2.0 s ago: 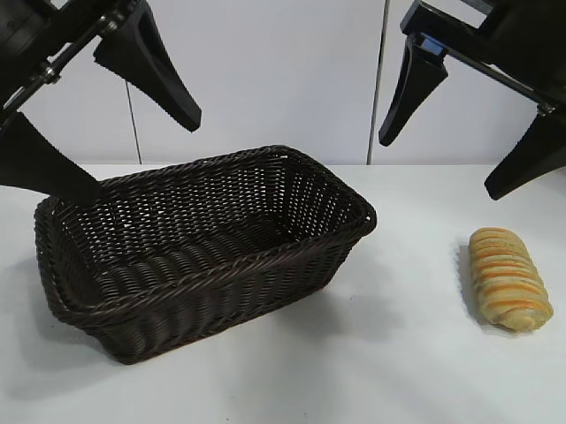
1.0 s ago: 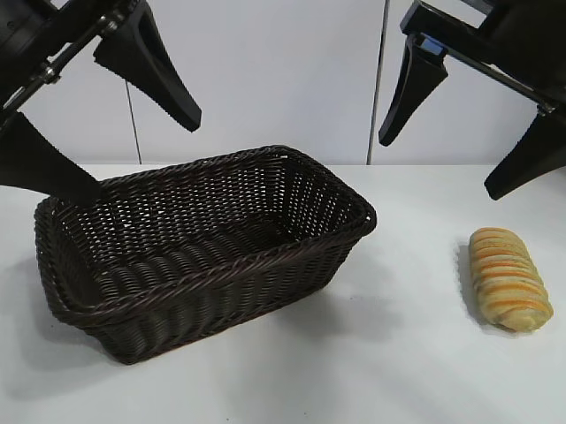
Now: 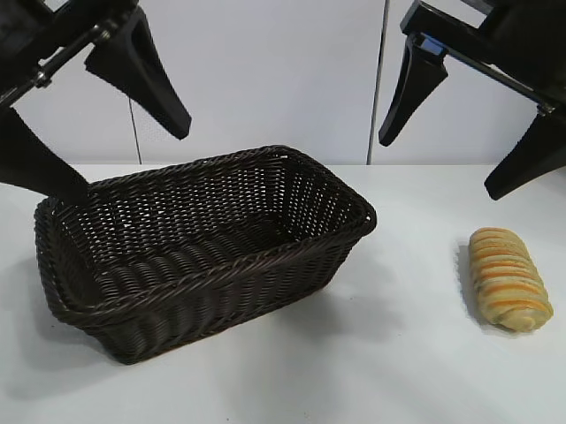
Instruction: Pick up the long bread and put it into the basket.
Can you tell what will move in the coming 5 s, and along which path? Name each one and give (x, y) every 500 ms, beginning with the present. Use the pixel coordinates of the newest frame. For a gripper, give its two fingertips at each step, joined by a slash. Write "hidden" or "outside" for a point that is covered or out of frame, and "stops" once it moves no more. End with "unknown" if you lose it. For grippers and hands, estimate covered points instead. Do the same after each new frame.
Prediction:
dark wicker basket: (202, 250) (202, 250) (202, 250) (202, 250) (202, 250) (202, 250) (202, 250) (217, 246) (233, 245) (218, 244) (222, 225)
left gripper: (183, 137)/(81, 199) (162, 165)/(55, 216) (141, 192)/(30, 233) (120, 220)/(4, 250) (127, 232)/(10, 264) (134, 244)/(17, 277) (139, 262)/(29, 294) (111, 270)/(65, 283) (104, 269)/(81, 271) (83, 244)/(60, 241) (93, 207)/(65, 201)
right gripper: (384, 145)/(492, 198) (383, 145)/(491, 200) (381, 146)/(491, 201) (380, 147)/(490, 203) (392, 155)/(503, 205) (404, 163)/(517, 207) (406, 166)/(520, 209) (407, 168)/(523, 211) (408, 170)/(525, 212) stops

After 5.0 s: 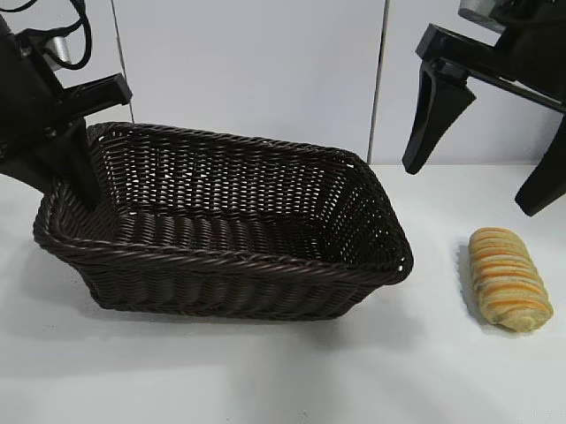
dark wicker basket: (222, 225) (252, 226) (256, 244) (256, 251) stops
left gripper: (93, 207)/(65, 201) (123, 217)/(94, 210) (130, 232)/(101, 229) (165, 214)/(91, 246) (136, 184)/(46, 209) (131, 168)/(39, 198) (127, 152)/(31, 187) (133, 138)/(37, 179) (140, 132)/(45, 177) stops
right gripper: (410, 173)/(527, 215) (412, 176)/(530, 217) (412, 176)/(531, 218) (412, 177)/(531, 218) (412, 177)/(532, 218) (416, 180)/(537, 221) (420, 184)/(542, 224) (425, 188)/(546, 227) (474, 201)/(564, 230) (476, 219)/(564, 236) (508, 226)/(564, 240)

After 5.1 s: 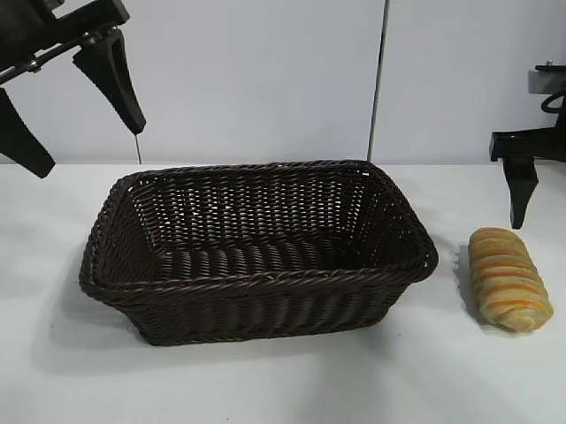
long striped bread: (508, 280) (509, 280) (512, 281) (516, 279) (520, 233) (491, 149) (361, 127) (314, 188) (307, 214) (307, 222) (309, 247)
right gripper: (516, 228)/(564, 240) (493, 258)/(564, 270) (489, 270)/(554, 283) (508, 273)/(536, 275) (516, 227)/(536, 226) (488, 141)/(509, 139) (358, 118)/(377, 117) (310, 179)/(330, 176) (303, 206)/(321, 203) (299, 210)/(320, 209) (287, 212)/(326, 220)

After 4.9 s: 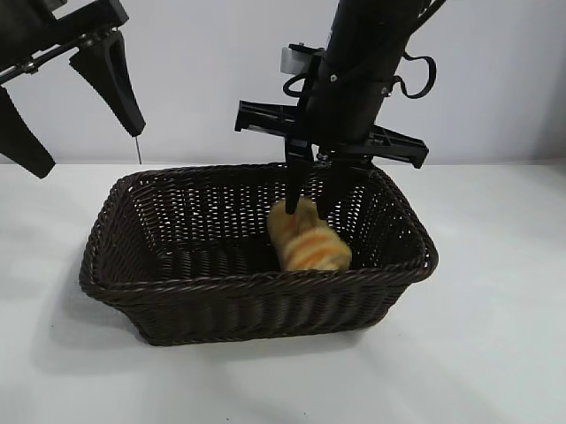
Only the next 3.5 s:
long striped bread: (309, 240) (310, 257) stops
right gripper: (290, 213)/(322, 218) (279, 206)/(337, 220) (295, 188)/(370, 203) (349, 159)/(429, 174) (404, 131)/(489, 144) (426, 117)/(514, 131) (427, 113)/(515, 128) (427, 110)/(516, 125)

